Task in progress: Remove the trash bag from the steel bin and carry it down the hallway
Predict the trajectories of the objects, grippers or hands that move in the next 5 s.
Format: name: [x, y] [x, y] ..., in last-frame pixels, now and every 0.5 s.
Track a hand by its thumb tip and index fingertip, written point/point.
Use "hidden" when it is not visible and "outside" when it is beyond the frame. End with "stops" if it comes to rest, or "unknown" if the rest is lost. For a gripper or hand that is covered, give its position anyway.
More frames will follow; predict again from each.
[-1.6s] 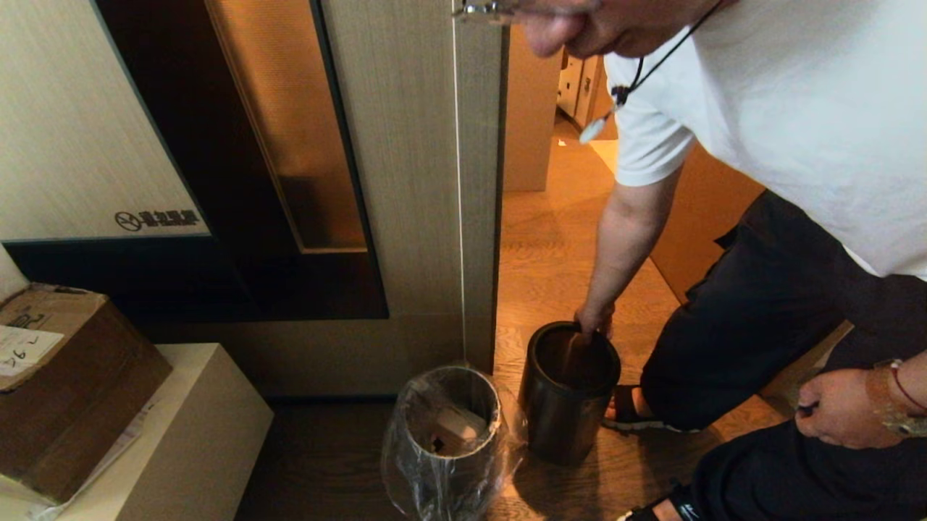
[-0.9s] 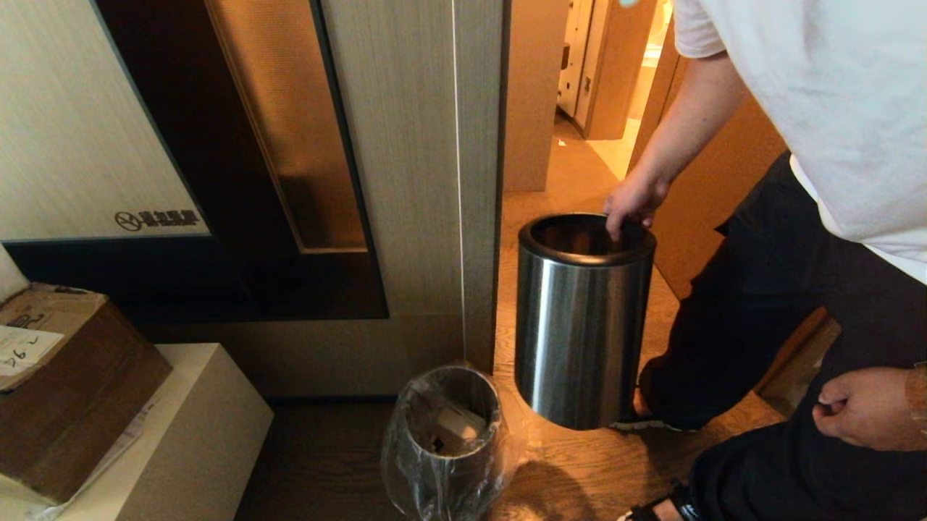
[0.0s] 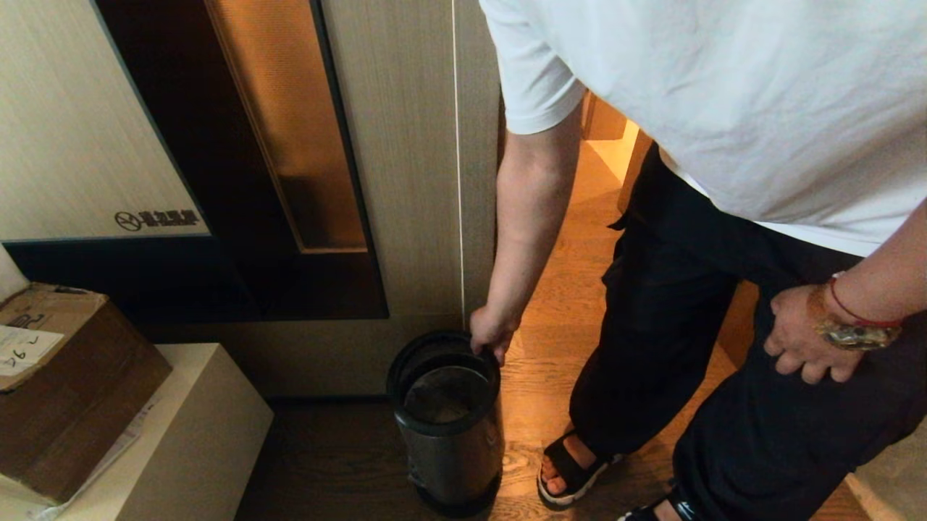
steel bin shell with black rim: [448, 418] [453, 428] [458, 436] stops
human hand on the left: [475, 353]/[488, 356] [536, 297]/[532, 306] [610, 253]/[589, 269] [697, 278]/[671, 297] outside outside outside outside outside outside outside

